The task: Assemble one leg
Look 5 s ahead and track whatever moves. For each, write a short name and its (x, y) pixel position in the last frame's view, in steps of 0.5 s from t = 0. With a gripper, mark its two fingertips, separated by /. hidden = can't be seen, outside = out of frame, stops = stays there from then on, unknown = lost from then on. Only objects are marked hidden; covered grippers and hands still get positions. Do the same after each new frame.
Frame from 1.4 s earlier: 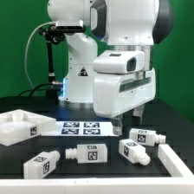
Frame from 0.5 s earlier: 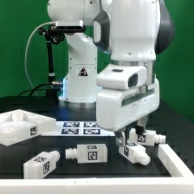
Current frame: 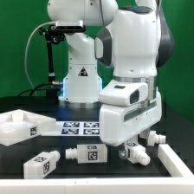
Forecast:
white table leg with threaded end: (134, 152) (123, 142) (112, 132) (109, 125) (91, 129) (79, 135) stops
gripper: (127, 157)/(142, 147) (131, 154)/(138, 150) (123, 125)/(128, 122) (108, 127)/(114, 123) (84, 127)/(91, 123) (76, 136)/(83, 131) (74, 136)/(87, 128) (76, 129)/(85, 119) (80, 134)/(87, 125) (88, 151)/(95, 141) (92, 157)/(100, 145)

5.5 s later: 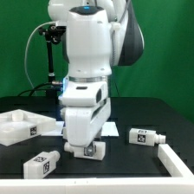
white table leg with threaded end: (86, 150) (61, 144) (46, 141) (46, 142) stops
gripper: (91, 153)/(95, 147) (55, 131)/(61, 127) (47, 144)/(54, 140) (46, 146)/(56, 139) (26, 132)/(42, 124) (12, 130)/(30, 122) (15, 126)/(32, 119) (14, 119)/(31, 114) (17, 118)/(34, 112) (23, 118)/(39, 113) (27, 119)/(44, 114)

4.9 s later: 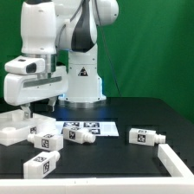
white square tabletop: (16, 126) (16, 126) (16, 126) (17, 126) (17, 126) (16, 126) (12, 127) (9, 129) (14, 123) (19, 121) (43, 122)
gripper: (29, 118)/(46, 113) (23, 123)/(40, 117) (23, 123)/(40, 117) (23, 123)/(40, 117) (33, 123)/(50, 116) (29, 126)/(46, 119) (29, 127)/(41, 121) (34, 124)/(35, 124) (39, 118)/(40, 118) (40, 116)/(41, 116) (51, 115)/(52, 115)

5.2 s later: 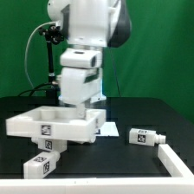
white square tabletop: (58, 123) (57, 125) (78, 138) (85, 144) (113, 150) (122, 155) (125, 160) (129, 163) stops
gripper: (75, 116)/(76, 115) (81, 119)/(82, 118) (91, 123)/(92, 122) (101, 129)/(101, 128) (119, 130)/(118, 129) (124, 140)/(124, 139) (124, 146)/(123, 145) (133, 150)/(132, 149) (133, 153)/(131, 147) (137, 132)/(138, 122) (138, 130)/(140, 121)

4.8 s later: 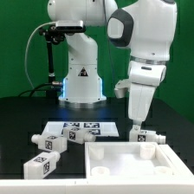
white table leg with threaded end: (146, 137) (146, 137) (147, 137) (144, 136) (138, 136) (133, 136) (130, 135) (129, 132) (128, 129) stops
gripper: (138, 130)/(140, 121) (138, 134)/(141, 124) (138, 138)/(141, 128) (139, 135)/(140, 131) (132, 135)/(130, 130) (129, 135)/(127, 129) (125, 136)/(120, 131) (127, 135)/(121, 131) (126, 130)/(119, 125) (129, 131)/(120, 127) (127, 132)/(118, 128)

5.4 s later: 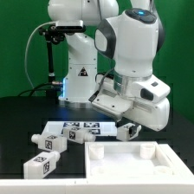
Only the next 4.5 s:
white table leg with threaded end: (128, 131) (134, 132) stops
gripper: (131, 133)/(121, 129) (137, 133)/(127, 128) (138, 134)/(119, 124) (134, 129)/(127, 116) (129, 128)/(133, 116) (122, 124)/(142, 117) (122, 122)/(146, 119) (123, 117)/(147, 122) (122, 119)/(146, 123) (118, 124)/(141, 127)

